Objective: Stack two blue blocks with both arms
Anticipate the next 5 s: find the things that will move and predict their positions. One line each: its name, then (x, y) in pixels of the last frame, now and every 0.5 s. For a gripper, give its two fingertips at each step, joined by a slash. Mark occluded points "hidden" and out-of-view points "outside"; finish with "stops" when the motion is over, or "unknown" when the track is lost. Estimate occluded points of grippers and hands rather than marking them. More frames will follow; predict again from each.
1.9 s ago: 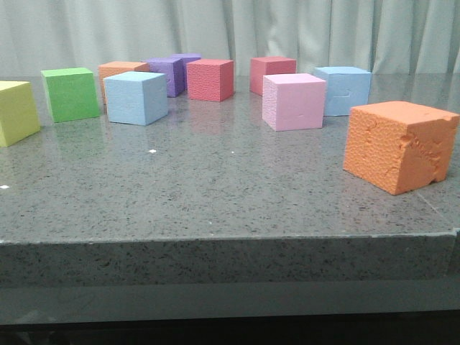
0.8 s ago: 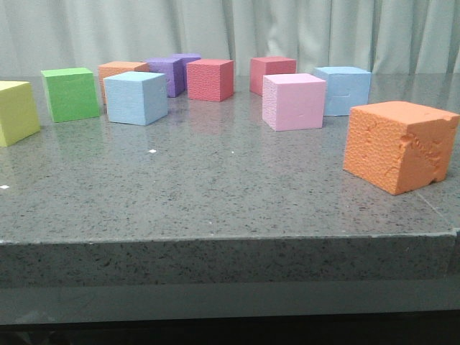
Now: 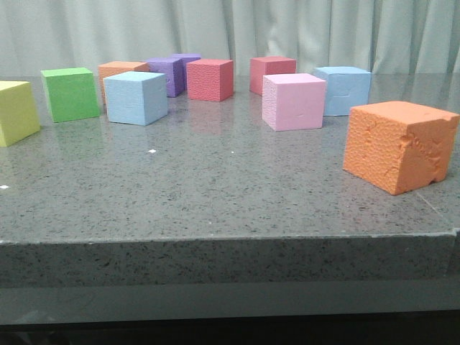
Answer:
robot's right gripper: outside outside outside outside outside outside outside outside (308, 5)/(349, 14) (310, 35)/(351, 42) (310, 65)/(348, 71)

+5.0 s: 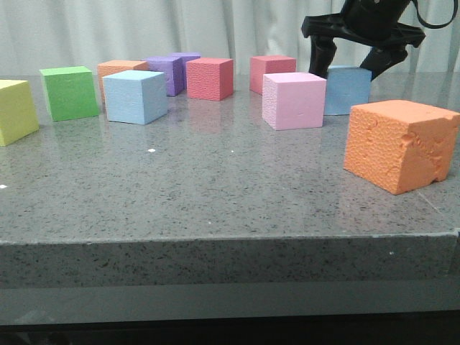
light blue foam block: (343, 91) (340, 54) (311, 7) (246, 39) (216, 95) (219, 119) (220, 127) stops
robot's right gripper: (310, 65)/(348, 71) (314, 23)/(347, 29) outside outside (166, 59)/(211, 67) (175, 89)/(219, 93) (174, 83)/(224, 89) (189, 5)/(212, 12) outside outside outside

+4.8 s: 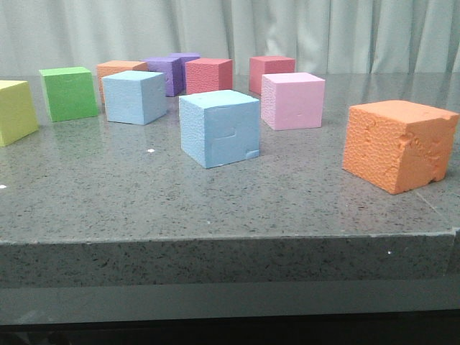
light blue foam block: (136, 98) (136, 98) (136, 98) (136, 98) (136, 98) (136, 98) (136, 98) (136, 98) (137, 97) (139, 94) (139, 59)
robot's left gripper: outside outside outside outside outside outside (133, 36)/(172, 35) (135, 46)/(173, 43) (136, 47)/(170, 45) (140, 44)/(165, 43) (134, 0)/outside

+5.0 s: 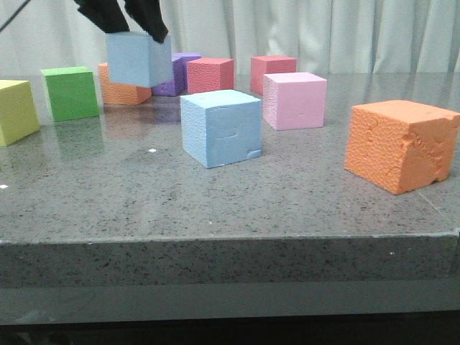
light blue foam block: (139, 59) hidden hidden hidden (207, 42) (211, 52) (209, 65) (211, 68) stops
robot's left gripper: (135, 2)/outside outside outside outside outside outside outside outside outside outside outside

